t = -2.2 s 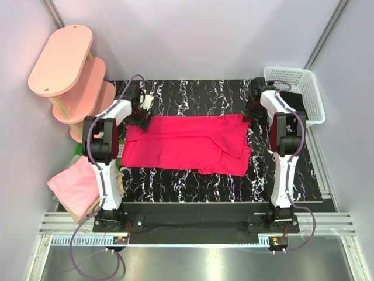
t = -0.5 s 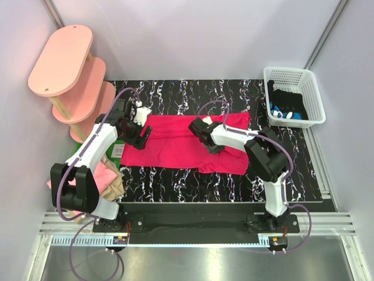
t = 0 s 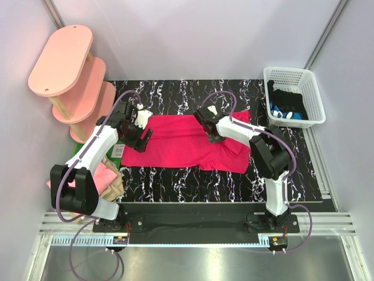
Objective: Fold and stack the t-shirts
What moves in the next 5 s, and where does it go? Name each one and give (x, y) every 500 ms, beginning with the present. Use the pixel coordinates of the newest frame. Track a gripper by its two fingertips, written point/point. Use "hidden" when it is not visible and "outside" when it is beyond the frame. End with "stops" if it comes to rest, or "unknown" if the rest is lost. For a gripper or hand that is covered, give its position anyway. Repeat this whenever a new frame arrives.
robot's left gripper: (132, 143)/(145, 151) (131, 144)/(144, 152) (131, 147)/(144, 154) (131, 146)/(144, 153) (130, 145)/(144, 153) (130, 132)/(144, 139) (140, 120)/(152, 126) (135, 131)/(148, 136) (132, 126)/(145, 130) (135, 108)/(148, 113) (125, 143)/(139, 149)
robot's right gripper: (218, 141)/(222, 140) (221, 140)/(221, 140) (217, 140)/(217, 140) (209, 147)/(222, 146) (225, 120)/(237, 123) (225, 124)/(234, 127) (226, 125)/(234, 128) (227, 125)/(236, 128) (237, 119)/(245, 122) (235, 94)/(244, 98) (217, 140)/(227, 140)

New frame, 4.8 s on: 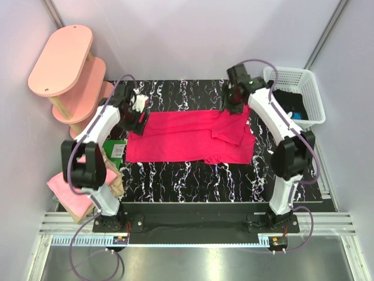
red t-shirt: (192, 136) (192, 136) (192, 136) (192, 136) (192, 136) (192, 137) (193, 139) (197, 147) (200, 153) stops
robot's left gripper: (129, 129)/(142, 135) (125, 153)/(138, 159) (127, 158)/(140, 164) (126, 159)/(136, 164) (128, 159)/(135, 162) (132, 160)/(132, 160) (130, 155)/(130, 155) (128, 155)/(128, 155) (127, 149)/(127, 149) (134, 133)/(135, 133) (124, 126)/(137, 134)
robot's right gripper: (220, 112)/(231, 113) (217, 165)/(228, 163) (219, 165)/(229, 164) (210, 165)/(220, 163) (208, 164)/(217, 161) (210, 162)/(213, 161) (213, 162)/(214, 161) (213, 170)/(214, 170) (215, 172)/(216, 172) (215, 153)/(216, 152) (209, 143)/(228, 143)

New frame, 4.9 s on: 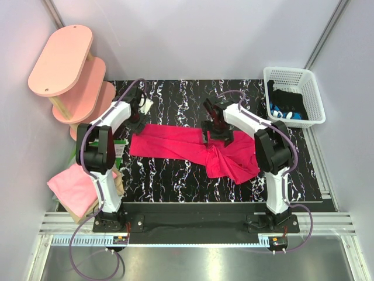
robot's left gripper: (126, 128)/(137, 134) (148, 124)/(160, 136) (139, 139)/(149, 148) (132, 142)/(143, 150) (132, 141)/(144, 149) (132, 144)/(143, 151) (131, 143)/(142, 151) (127, 144)/(138, 152) (126, 145)/(137, 153) (132, 129)/(144, 136) (135, 138)/(146, 145)
robot's right gripper: (207, 147)/(224, 147) (214, 144)/(235, 146) (216, 180)/(236, 184) (222, 172)/(234, 173) (225, 173)/(232, 174) (227, 174)/(229, 174) (234, 160)/(234, 160) (244, 159)/(249, 160) (238, 138)/(254, 141) (208, 147)/(221, 149) (207, 158)/(215, 158)

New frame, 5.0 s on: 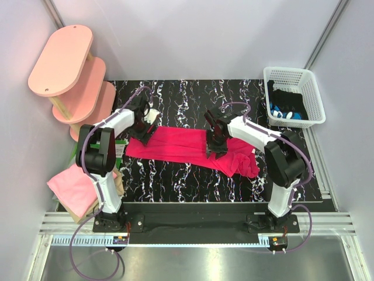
robot's left gripper: (135, 138)/(146, 145) (134, 144)/(144, 151) (133, 150)/(143, 157) (131, 148)/(142, 155) (132, 146)/(142, 153) (131, 146)/(142, 153) (131, 146)/(142, 153) (131, 146)/(141, 153) (129, 146)/(140, 153) stops
robot's right gripper: (207, 158)/(215, 158) (212, 157)/(213, 157) (217, 140)/(217, 140) (216, 142)/(235, 143) (213, 164)/(231, 172) (214, 164)/(227, 174) (218, 169)/(227, 176) (223, 171)/(225, 172) (227, 162)/(227, 162) (237, 137)/(237, 137) (237, 138)/(246, 144)

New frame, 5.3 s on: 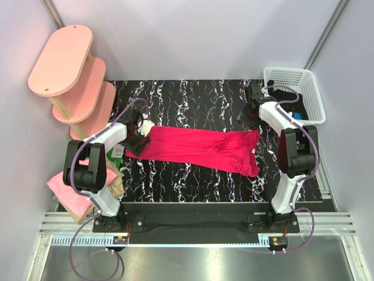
red t-shirt: (196, 149) (196, 149) (196, 149) (196, 149) (196, 149) (196, 148) (192, 148) (191, 148) (191, 148) (191, 147) (190, 141)
robot's left gripper: (128, 149)/(138, 156) (128, 150)/(138, 157) (129, 142)/(140, 149) (139, 145)/(149, 153) (140, 146)/(149, 154) (139, 147)/(148, 154) (131, 146)/(141, 152) (133, 144)/(143, 151) (128, 150)/(138, 157) (126, 149)/(137, 156) (132, 156)/(142, 163)
robot's right gripper: (241, 123)/(249, 128) (234, 125)/(243, 129) (226, 151)/(234, 153) (225, 155)/(233, 157) (223, 148)/(230, 150) (218, 137)/(225, 138) (221, 122)/(239, 128) (215, 154)/(233, 161) (220, 163)/(238, 170) (222, 162)/(240, 170) (225, 143)/(242, 149)

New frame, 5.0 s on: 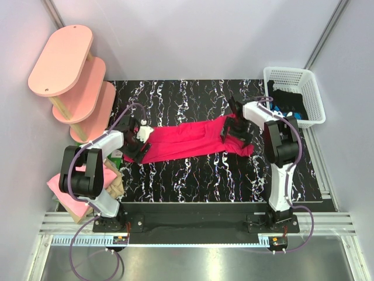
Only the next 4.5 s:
red t-shirt: (190, 140) (187, 136) (186, 133) (186, 133) (186, 131) (191, 135) (196, 139) (201, 143) stops
robot's left gripper: (132, 156)/(142, 163) (137, 161)/(147, 168) (135, 131)/(146, 139) (134, 141)/(143, 148) (135, 143)/(144, 152) (146, 149)/(154, 159) (160, 161)/(165, 172) (170, 172)/(176, 182) (136, 121)/(148, 129) (118, 134)/(130, 136)
robot's right gripper: (225, 143)/(242, 149) (219, 112)/(235, 117) (221, 106)/(238, 112) (219, 116)/(236, 124) (216, 117)/(231, 124) (226, 110)/(240, 119) (227, 106)/(240, 116) (225, 100)/(237, 111) (200, 109)/(218, 111) (168, 188)/(183, 170)

